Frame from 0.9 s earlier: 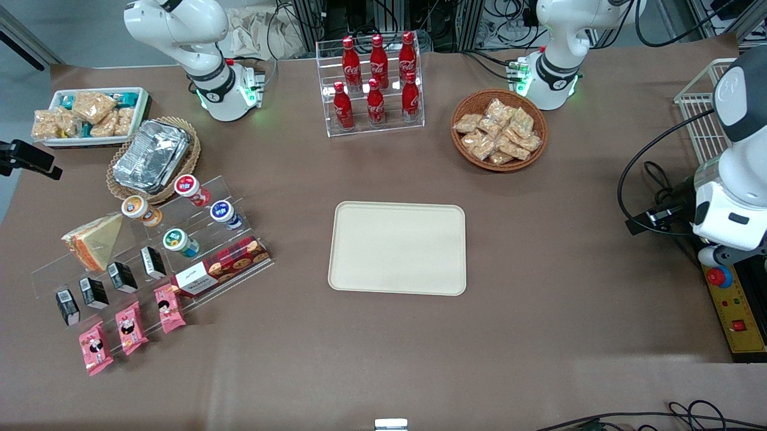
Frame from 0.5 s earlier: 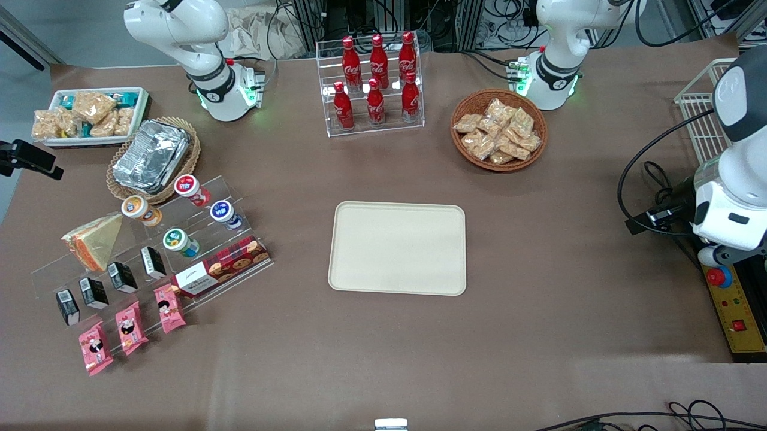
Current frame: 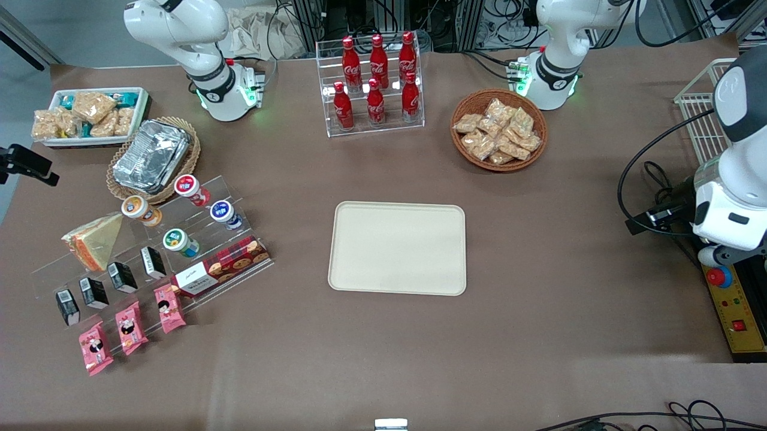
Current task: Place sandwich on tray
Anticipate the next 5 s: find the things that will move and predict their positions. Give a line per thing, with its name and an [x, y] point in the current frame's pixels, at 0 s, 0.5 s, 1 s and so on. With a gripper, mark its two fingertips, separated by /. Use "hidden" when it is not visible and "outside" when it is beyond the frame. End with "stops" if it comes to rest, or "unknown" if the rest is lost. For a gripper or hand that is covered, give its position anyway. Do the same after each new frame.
wrapped triangular sandwich: [95, 241] [95, 241] [95, 241] [95, 241] [96, 240] [94, 238] [92, 235] [95, 229] [110, 215] [142, 202] [238, 203]
gripper: [10, 179]/[56, 181] outside/[35, 191] [14, 209]/[55, 207] [43, 221]/[81, 219] [53, 232]/[91, 230] [65, 239]/[99, 237] [81, 240]/[96, 240] [63, 227]/[71, 227] [57, 206]/[65, 206] [126, 201]/[133, 204] [229, 199]/[234, 204]

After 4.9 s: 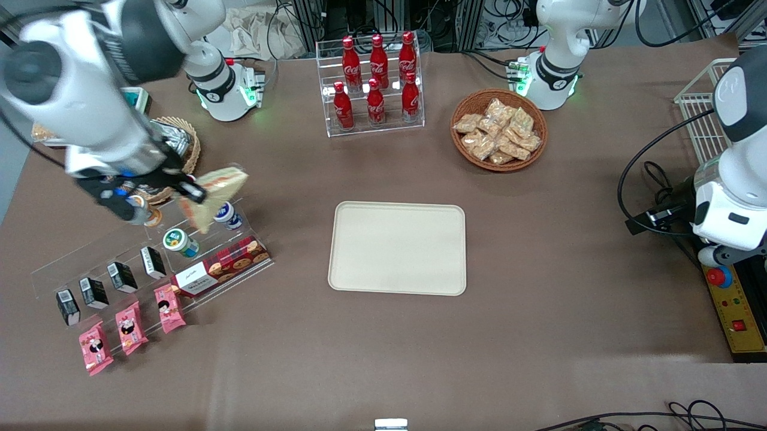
wrapped triangular sandwich: [212, 196] [302, 218] [347, 247] [377, 266] [387, 271] [385, 273] [381, 276] stops
gripper: [199, 196]/[205, 200] [291, 215]/[295, 220] [342, 248]/[344, 254] [371, 263]/[373, 269] [379, 265]/[380, 271] [380, 264]/[381, 272] [372, 261]/[375, 286] [373, 256]/[375, 289] [321, 244]/[334, 278] [234, 248]/[266, 270] [139, 248]/[179, 257]

